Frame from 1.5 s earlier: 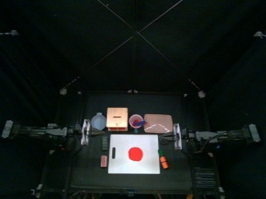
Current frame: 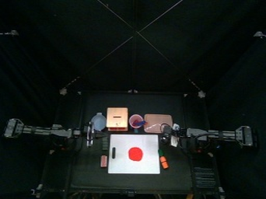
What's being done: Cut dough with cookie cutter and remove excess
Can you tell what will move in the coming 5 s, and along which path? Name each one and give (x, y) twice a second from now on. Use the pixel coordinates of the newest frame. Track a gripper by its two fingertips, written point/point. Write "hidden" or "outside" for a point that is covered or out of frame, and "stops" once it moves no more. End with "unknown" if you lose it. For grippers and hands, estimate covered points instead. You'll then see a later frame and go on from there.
round metal cookie cutter: (164, 140) (157, 144) (150, 148) (143, 152) (138, 153) (137, 152) stops
robot's left gripper: (107, 136)/(107, 136) (107, 136)/(107, 136) (107, 136)/(107, 136) (107, 135)/(107, 135) (106, 136)/(106, 136) (106, 136)/(106, 136) (106, 136)/(106, 136) (106, 136)/(106, 136) (106, 136)/(106, 136) (106, 136)/(106, 136) (116, 141)/(114, 150)
robot's right gripper: (163, 140)/(164, 133) (162, 141)/(163, 135) (161, 140)/(161, 138) (145, 150)/(145, 148) (135, 152)/(135, 150) (134, 154)/(134, 152) (134, 154)/(133, 152) (134, 155)/(133, 152) (134, 157)/(133, 148) (146, 152)/(145, 141) (147, 152)/(146, 142)

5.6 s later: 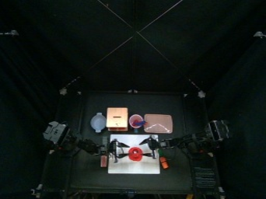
robot's left gripper: (129, 148)/(129, 157) (132, 149)/(132, 159) (133, 148)/(134, 158) (134, 152)/(134, 159) (133, 153)/(134, 157) (133, 154)/(133, 158) (131, 155)/(132, 159) (132, 155)/(132, 159) (132, 153)/(132, 161) (134, 149)/(135, 159) (129, 149)/(130, 159)
robot's right gripper: (142, 156)/(140, 146) (139, 157)/(138, 148) (139, 156)/(138, 149) (138, 156)/(137, 149) (138, 157)/(137, 151) (139, 157)/(138, 153) (138, 158)/(138, 154) (139, 158)/(138, 154) (139, 160)/(138, 154) (138, 162)/(137, 153) (136, 159)/(135, 150)

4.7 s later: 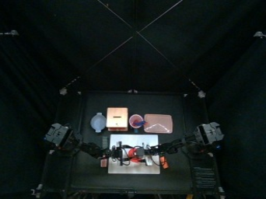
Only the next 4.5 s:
round metal cookie cutter: (136, 152) (136, 153) (136, 153) (136, 153) (136, 153) (143, 148) (151, 143) stops
robot's left gripper: (133, 150)/(133, 160) (129, 150)/(129, 158) (130, 152)/(130, 158) (129, 152)/(130, 158) (130, 152)/(130, 158) (129, 152)/(130, 158) (129, 152)/(130, 157) (128, 150)/(129, 156) (125, 148)/(126, 154) (121, 148)/(121, 155)
robot's right gripper: (138, 162)/(136, 152) (136, 158)/(135, 149) (136, 157)/(135, 148) (136, 157)/(135, 149) (135, 155)/(134, 151) (140, 149)/(140, 145) (151, 144)/(151, 140) (151, 147)/(151, 138) (153, 147)/(153, 138) (156, 147)/(155, 137)

